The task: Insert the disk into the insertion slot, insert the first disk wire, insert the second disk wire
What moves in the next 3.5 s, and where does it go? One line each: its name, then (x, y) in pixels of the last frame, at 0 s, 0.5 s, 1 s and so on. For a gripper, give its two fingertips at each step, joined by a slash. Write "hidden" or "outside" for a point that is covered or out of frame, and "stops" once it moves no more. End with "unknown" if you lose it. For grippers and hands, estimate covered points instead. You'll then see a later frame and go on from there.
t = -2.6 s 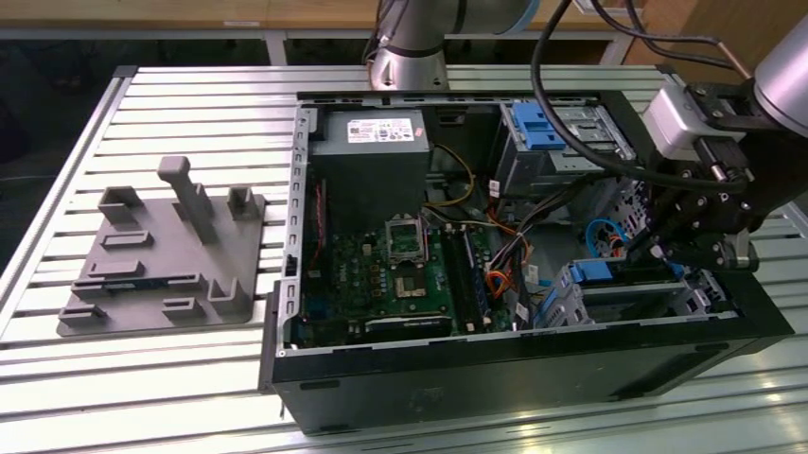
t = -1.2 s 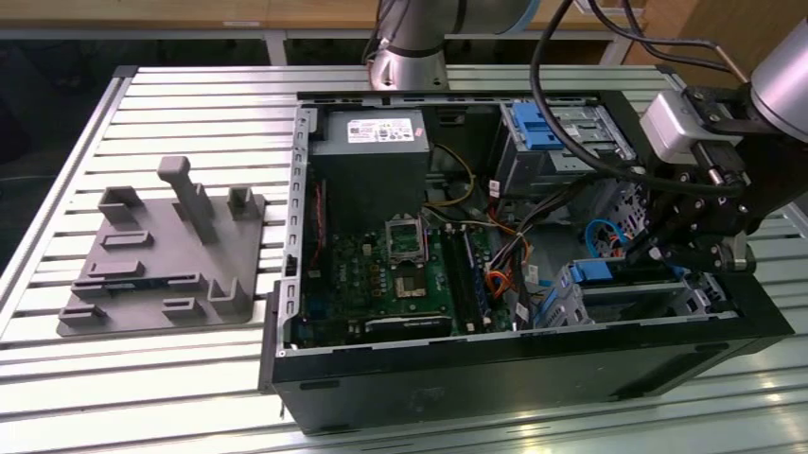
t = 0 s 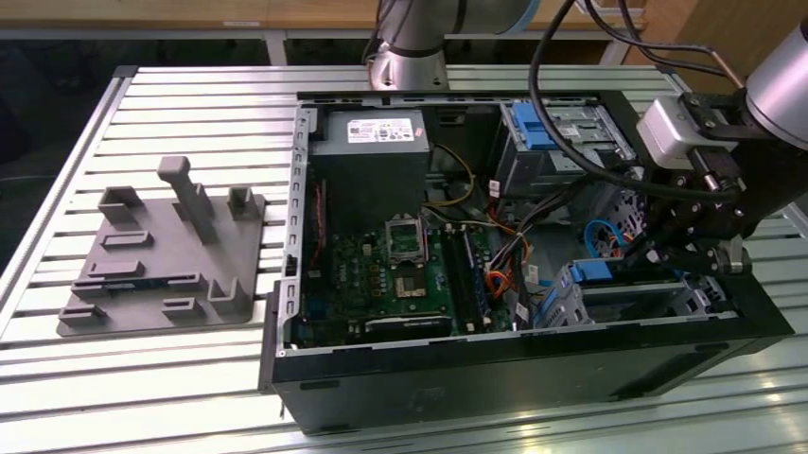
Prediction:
gripper: (633, 262)/(635, 267) (632, 263)/(634, 269) (630, 263)/(633, 270) (631, 248)/(641, 272) (637, 233)/(648, 257) (642, 220)/(653, 244) (645, 210)/(656, 234) (652, 210)/(657, 218)

